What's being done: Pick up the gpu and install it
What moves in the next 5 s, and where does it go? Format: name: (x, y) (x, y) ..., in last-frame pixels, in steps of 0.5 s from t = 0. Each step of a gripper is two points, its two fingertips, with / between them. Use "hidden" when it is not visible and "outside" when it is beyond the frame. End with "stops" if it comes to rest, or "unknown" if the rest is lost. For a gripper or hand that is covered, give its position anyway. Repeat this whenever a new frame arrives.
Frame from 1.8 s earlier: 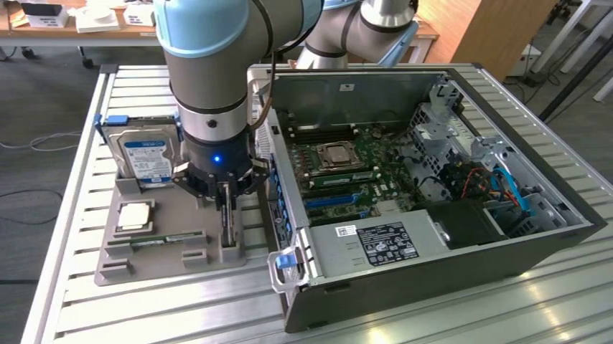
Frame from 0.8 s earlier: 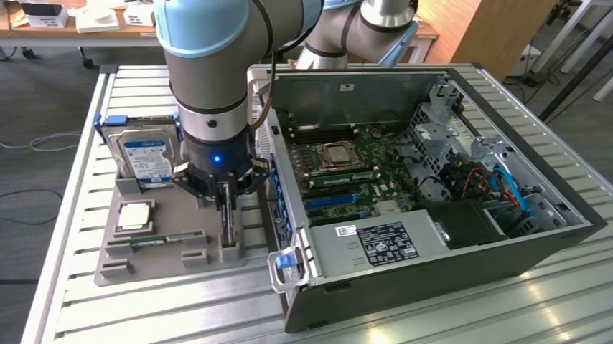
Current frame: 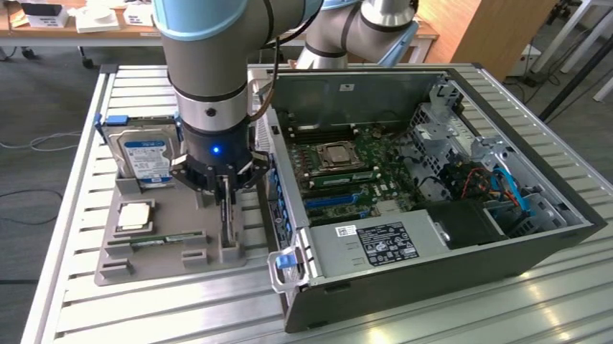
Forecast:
graphics card: (226, 199) (226, 193) (225, 188) (225, 188) (225, 187) (225, 186) (224, 183) (224, 179) (223, 176) (222, 172) (222, 163)
black two-finger gripper: (218, 204)/(234, 204) (218, 198)/(233, 197) (217, 193)/(233, 192) (217, 192)/(233, 191) (217, 192)/(233, 191) (216, 191)/(233, 190) (216, 187)/(232, 186) (216, 183)/(232, 183) (215, 180)/(231, 179) (215, 176)/(231, 175) (213, 167)/(231, 166)

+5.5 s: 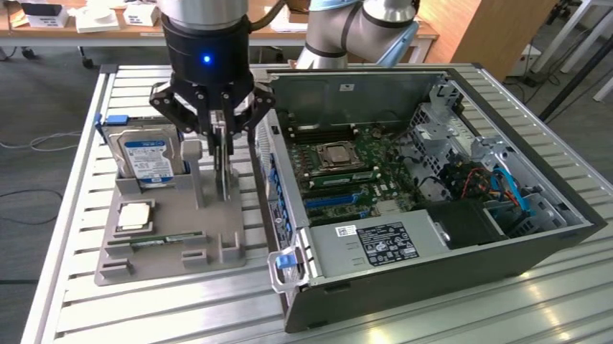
graphics card: (220, 151) (220, 142) (219, 135) (219, 127) (218, 118) (217, 109) (217, 101) (216, 92) (224, 84) (244, 78) (266, 75)
black two-finger gripper: (212, 155)/(230, 154) (211, 146)/(229, 145) (210, 139)/(229, 138) (209, 131)/(228, 130) (208, 122)/(227, 121) (208, 113)/(227, 112) (207, 104)/(227, 103) (206, 96)/(226, 95) (213, 88)/(234, 87) (233, 81)/(255, 80) (255, 79)/(276, 78)

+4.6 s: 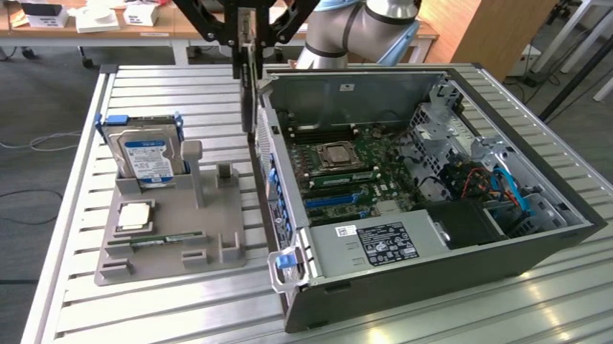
graphics card: (248, 76) (271, 75) (292, 74) (310, 74) (329, 73) (346, 72) (360, 71) (373, 71) (386, 71) (396, 71) (400, 71)
black two-finger gripper: (238, 79)/(259, 78) (259, 79)/(280, 78) (280, 78)/(300, 77) (300, 78)/(319, 77) (318, 77)/(337, 76) (336, 76)/(354, 75) (350, 76)/(368, 75) (364, 76)/(381, 75) (378, 76)/(395, 75) (389, 75)/(405, 75) (395, 75)/(410, 75)

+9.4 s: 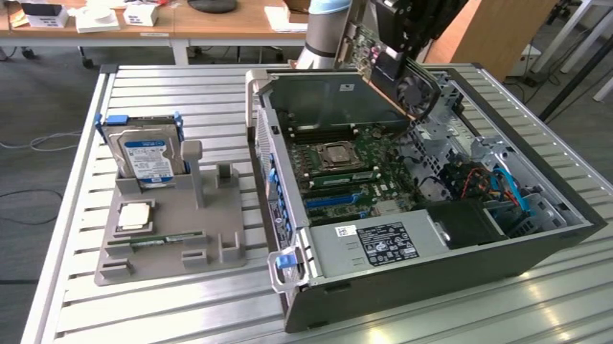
graphics card: (393, 72) (391, 72) (390, 73) (388, 73) (386, 73) (385, 74) (383, 75) (382, 76) stops

